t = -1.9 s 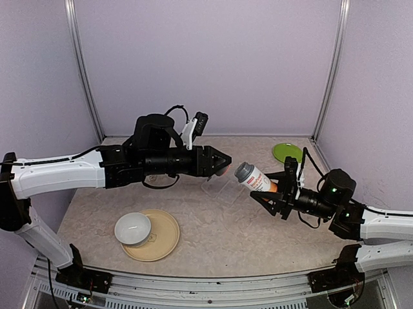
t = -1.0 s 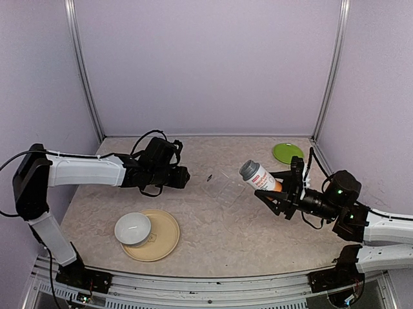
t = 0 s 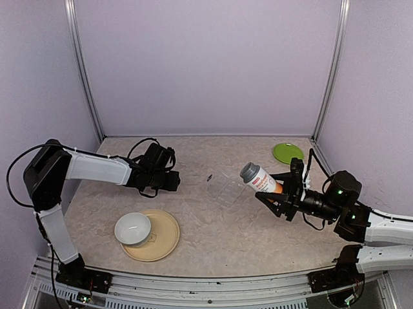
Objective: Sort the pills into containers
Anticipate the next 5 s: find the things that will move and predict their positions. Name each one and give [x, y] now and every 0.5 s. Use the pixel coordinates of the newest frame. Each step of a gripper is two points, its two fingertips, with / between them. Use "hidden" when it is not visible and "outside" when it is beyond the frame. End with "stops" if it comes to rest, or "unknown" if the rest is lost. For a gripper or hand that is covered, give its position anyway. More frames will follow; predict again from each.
white and orange pill bottle: [262, 180] [263, 182] [263, 184] [263, 184] [263, 184] [263, 183] [262, 185] [261, 187] [263, 186] [260, 190] [260, 193]
robot's left gripper: [166, 180]/[178, 182] [166, 182]/[178, 184] [167, 184]/[179, 186] [165, 184]/[182, 186] [167, 174]/[190, 176] [188, 171]/[212, 171] [206, 154]/[230, 149] [215, 142]/[238, 134] [203, 153]/[225, 149] [195, 162]/[213, 160] [200, 182]/[215, 179]
robot's right gripper: [257, 193]/[263, 178] [258, 195]/[264, 180] [258, 197]/[264, 182] [258, 197]/[264, 182] [258, 196]/[264, 182] [258, 195]/[264, 182] [257, 197]/[263, 184] [257, 199]/[263, 186] [258, 197]/[265, 185] [256, 203]/[261, 191] [258, 203]/[264, 190]

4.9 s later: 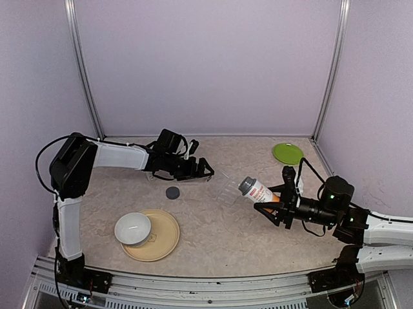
white and orange pill bottle: [259, 193] [262, 192] [264, 193] [265, 194] [265, 195] [265, 195] [265, 196] [264, 196] [262, 201] [260, 206] [256, 211]
clear plastic pill organizer: [223, 187] [224, 188] [228, 190] [231, 191] [231, 192] [231, 192] [228, 194] [224, 197] stops
robot's left gripper: [196, 176]/[213, 174] [207, 183]/[217, 181] [213, 194]/[221, 193] [217, 195]/[222, 194] [214, 197]/[217, 196] [215, 198]/[216, 197] [212, 196]/[213, 196] [206, 204]/[210, 202] [201, 194]/[217, 186] [190, 174]/[209, 174] [191, 182]/[209, 186]
robot's right gripper: [256, 204]/[261, 192] [259, 203]/[265, 190] [259, 203]/[265, 191] [259, 205]/[267, 194] [260, 204]/[268, 194] [259, 204]/[268, 194] [259, 205]/[267, 195] [259, 206]/[267, 196] [257, 210]/[265, 200] [255, 215]/[264, 206] [251, 219]/[260, 210]

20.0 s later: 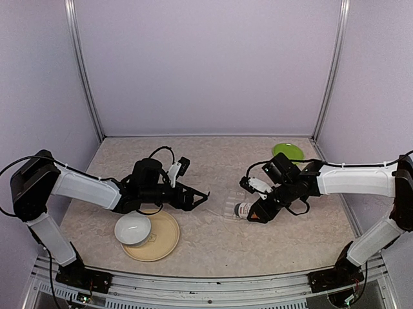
white and orange pill bottle: [250, 210] [250, 212] [250, 212] [249, 209] [253, 201] [261, 191] [273, 183] [288, 180] [305, 178] [315, 177] [310, 178]
robot's left gripper: [191, 190]/[206, 198] [191, 190]/[206, 198] [191, 190]/[206, 198] [191, 190]/[206, 198] [191, 190]/[206, 198] [191, 190]/[206, 198] [196, 189]/[210, 199] [209, 166]/[226, 175] [164, 166]/[187, 167] [162, 182]/[183, 185] [164, 187]/[181, 189]
robot's right gripper: [249, 218]/[257, 210] [250, 220]/[258, 212] [250, 220]/[258, 212] [248, 218]/[256, 209] [250, 213]/[258, 204] [256, 200]/[265, 190] [266, 192]/[274, 180] [280, 192]/[287, 175] [303, 185]/[312, 168] [306, 186]/[315, 170] [300, 188]/[309, 172]

